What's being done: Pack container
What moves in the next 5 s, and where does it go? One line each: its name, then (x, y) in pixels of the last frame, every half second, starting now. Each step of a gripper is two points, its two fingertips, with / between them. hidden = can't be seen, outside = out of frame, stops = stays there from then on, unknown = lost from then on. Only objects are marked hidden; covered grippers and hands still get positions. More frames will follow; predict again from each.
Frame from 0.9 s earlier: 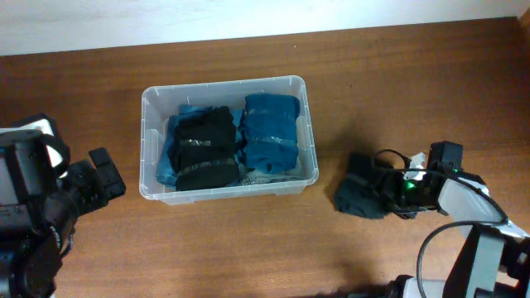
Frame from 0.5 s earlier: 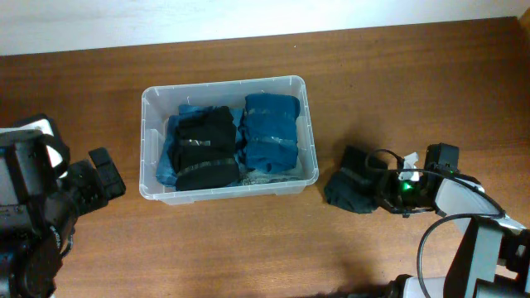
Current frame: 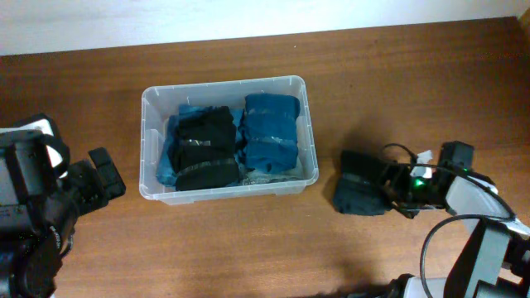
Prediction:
black taped clothing bundle: (363, 184) (352, 184) (346, 185) (343, 184) (337, 182) (330, 178) (320, 172) (292, 160) (264, 148) (248, 141) (248, 141)
robot's right gripper: (367, 178)/(385, 200) (366, 171)/(384, 188) (363, 171)/(378, 185) (357, 174)/(377, 187) (342, 186)/(352, 189) (337, 169)/(343, 171) (337, 164)/(337, 164) (320, 109)/(320, 109) (244, 125)/(256, 126) (270, 139)/(293, 135) (306, 140)/(349, 128)

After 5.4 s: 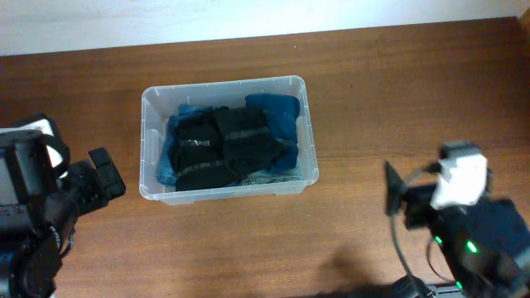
robot's left gripper: (45, 184)/(107, 159) (45, 184)/(107, 159) (45, 184)/(107, 159) (45, 184)/(107, 159) (46, 184)/(107, 159) (37, 167)/(104, 149) (111, 193)/(163, 191) (149, 218)/(192, 222) stops
robot's right gripper: (383, 160)/(441, 151) (413, 179)/(467, 188) (393, 193)/(437, 202) (387, 199)/(429, 207) stops

